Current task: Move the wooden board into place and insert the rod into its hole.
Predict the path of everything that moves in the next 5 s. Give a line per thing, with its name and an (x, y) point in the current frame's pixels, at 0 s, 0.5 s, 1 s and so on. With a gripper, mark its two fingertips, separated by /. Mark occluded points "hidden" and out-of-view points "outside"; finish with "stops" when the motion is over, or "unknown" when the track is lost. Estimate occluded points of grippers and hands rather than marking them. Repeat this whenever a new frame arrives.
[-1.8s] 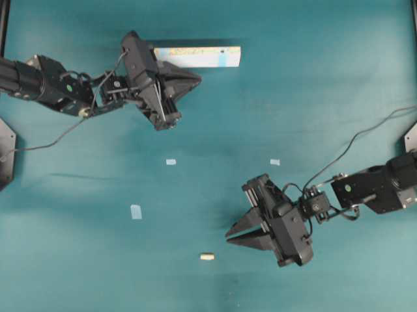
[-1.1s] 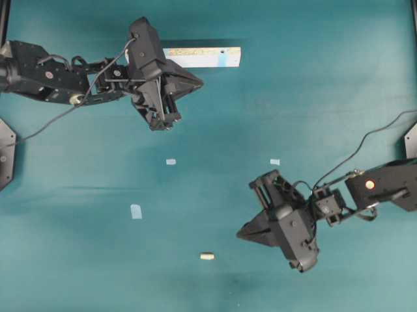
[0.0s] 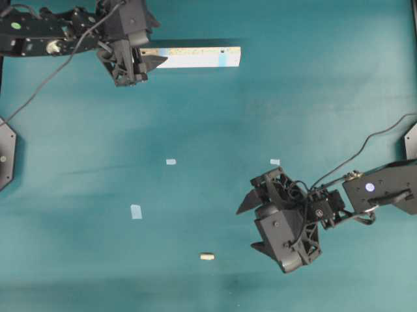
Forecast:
white wooden board: (190, 57) (190, 57) (190, 56) (189, 54) (193, 61) (215, 100) (230, 136) (234, 151) (232, 153) stops
robot's left gripper: (156, 20)/(166, 63) (164, 27)/(173, 67) (166, 38)/(174, 74) (170, 51)/(172, 62) (177, 57)/(179, 69) (197, 94)/(199, 106) (211, 144)/(211, 156) (211, 149)/(212, 161) (212, 149)/(213, 161) (212, 143)/(214, 167) (212, 143)/(214, 167)
robot's right gripper: (251, 254)/(235, 213) (251, 254)/(237, 212) (249, 255)/(235, 213) (249, 254)/(236, 212) (250, 253)/(237, 211) (250, 253)/(237, 211) (250, 253)/(237, 211) (250, 253)/(237, 211) (250, 253)/(237, 211) (249, 253)/(236, 211) (219, 258)/(214, 213)

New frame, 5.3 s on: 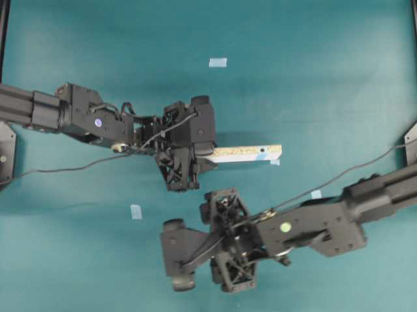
robot's right gripper: (203, 265)/(200, 221) (190, 269)/(192, 228) (190, 273)/(191, 238) (191, 264)/(192, 247) (191, 265)/(193, 249) (191, 265)/(192, 249) (189, 266)/(190, 250) (191, 261)/(191, 257) (189, 261)/(189, 257) (184, 264)/(184, 259) (201, 235)/(201, 231)

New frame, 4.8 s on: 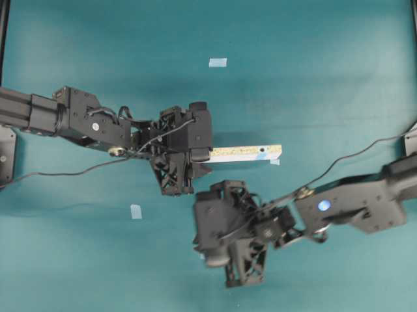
short wooden rod: hidden hidden hidden (251, 152) (258, 143) (266, 134) (264, 132) (259, 137) (256, 145) (253, 151) (255, 151)
robot's left gripper: (207, 148)/(208, 172) (207, 149)/(208, 172) (207, 149)/(208, 172) (204, 149)/(205, 172) (203, 153)/(204, 168) (200, 156)/(201, 167) stops
robot's right gripper: (190, 250)/(190, 245) (216, 217)/(216, 213) (238, 178)/(238, 174) (252, 152)/(251, 148) (264, 141)/(263, 136) (274, 129)/(274, 125) (266, 133)/(265, 129) (262, 137)/(261, 133) (255, 149)/(255, 145) (255, 151)/(255, 147) (257, 152)/(257, 149)

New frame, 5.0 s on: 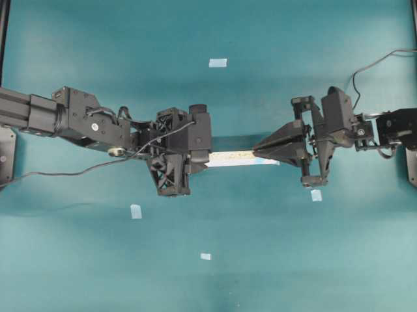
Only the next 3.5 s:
short wooden rod: (255, 151) (262, 151) (261, 151) (259, 154) stops
robot's right gripper: (257, 152)/(257, 149) (266, 155)/(266, 151) (267, 155)/(267, 151) (270, 158)/(270, 154) (269, 161)/(269, 157) (272, 165)/(272, 153) (273, 172)/(272, 141) (274, 162)/(272, 127)

